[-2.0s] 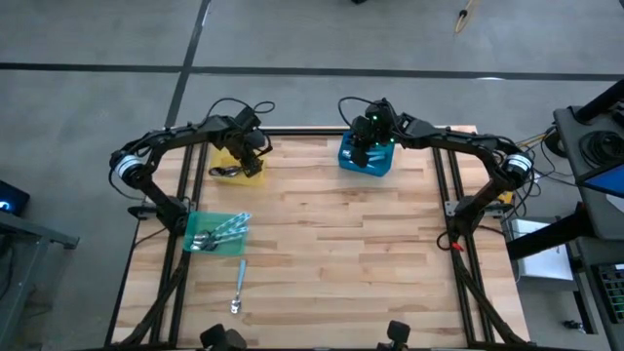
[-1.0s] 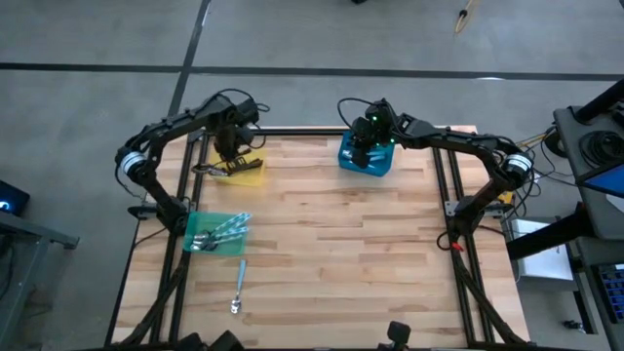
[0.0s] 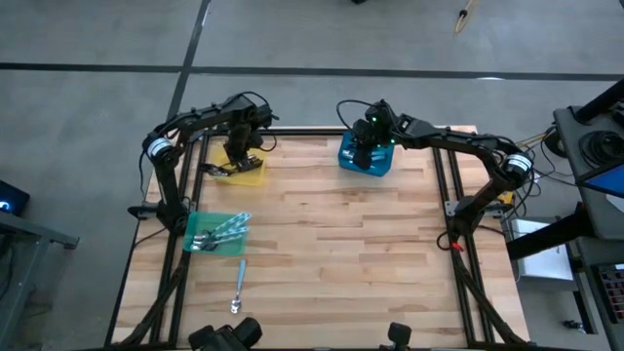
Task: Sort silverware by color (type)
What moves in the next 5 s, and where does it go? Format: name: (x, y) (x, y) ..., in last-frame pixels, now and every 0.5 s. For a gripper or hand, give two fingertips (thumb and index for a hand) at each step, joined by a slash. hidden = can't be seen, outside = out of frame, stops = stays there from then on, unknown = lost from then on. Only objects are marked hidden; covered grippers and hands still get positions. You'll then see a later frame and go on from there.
robot's left gripper: (232, 164)/(232, 164) (236, 164)/(236, 164) (239, 162)/(240, 162) (239, 161)/(240, 163) (243, 155)/(244, 157) (249, 211)/(251, 213) (245, 290)/(246, 291) (238, 284)/(241, 287) (236, 276)/(242, 281) (240, 277)/(244, 281) (245, 286)/(246, 286)
robot's right gripper: (348, 145)/(349, 142) (349, 145)/(350, 142) (349, 146)/(350, 142) (350, 147)/(351, 143) (350, 154)/(351, 151) (342, 170)/(343, 167) (335, 202)/(335, 199) (332, 218)/(332, 214) (333, 219)/(333, 214) (333, 219)/(333, 215) (339, 221)/(339, 217)

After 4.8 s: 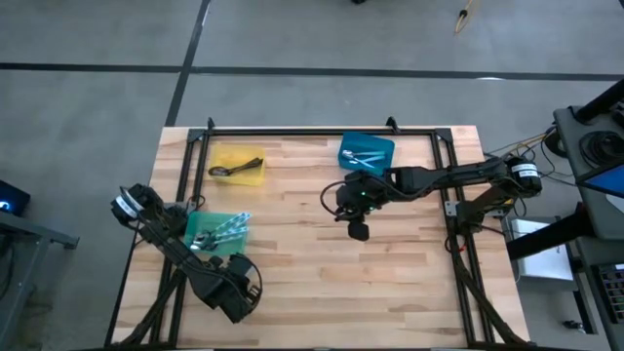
spoon with light blue handle: hidden (242, 296) (276, 232) (312, 162) (339, 132) (340, 137) (349, 133) stops
human hand: outside outside outside outside (318, 349)/(330, 341) (318, 349)/(334, 336) (329, 348)/(342, 334) stops
robot's left gripper: (242, 279)/(243, 280) (247, 293)/(248, 294) (281, 232)/(281, 233) (321, 165)/(321, 166) (347, 132)/(347, 133) (351, 136)/(350, 137) (359, 133)/(358, 133) (361, 129)/(361, 130) stops
robot's right gripper: (334, 219)/(334, 215) (344, 230)/(344, 225) (357, 248)/(355, 244) (357, 248)/(355, 244) (354, 250)/(353, 246) (359, 237)/(359, 234) (377, 153)/(380, 151) (377, 128)/(386, 126) (368, 130)/(377, 127) (365, 129)/(371, 126) (367, 129)/(368, 129)

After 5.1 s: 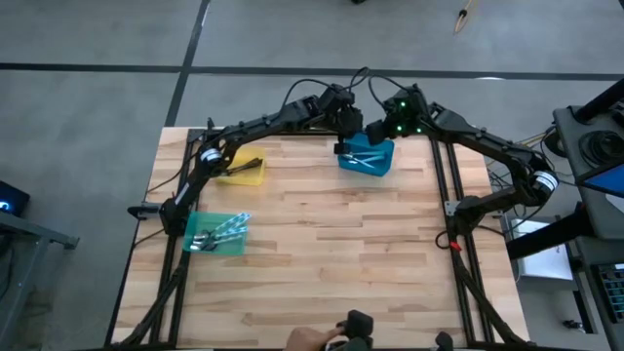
spoon with light blue handle: (351, 134) (363, 148) (368, 156) stops
robot's left gripper: (362, 127)/(362, 129) (343, 124)/(342, 131) (328, 111)/(327, 118) (307, 128)/(306, 136) (277, 130)/(277, 138) (263, 132)/(263, 140) (265, 138)/(265, 145) (252, 190)/(252, 197) (240, 196)/(240, 202) (235, 198)/(235, 204) (243, 203)/(243, 209)
robot's right gripper: (367, 129)/(368, 129) (373, 148)/(374, 148) (372, 156)/(375, 156) (372, 156)/(376, 156) (370, 154)/(374, 155) (373, 154)/(377, 154) (374, 154)/(379, 153) (361, 185)/(362, 179) (383, 194)/(384, 187) (392, 198)/(392, 193) (391, 190)/(392, 187)

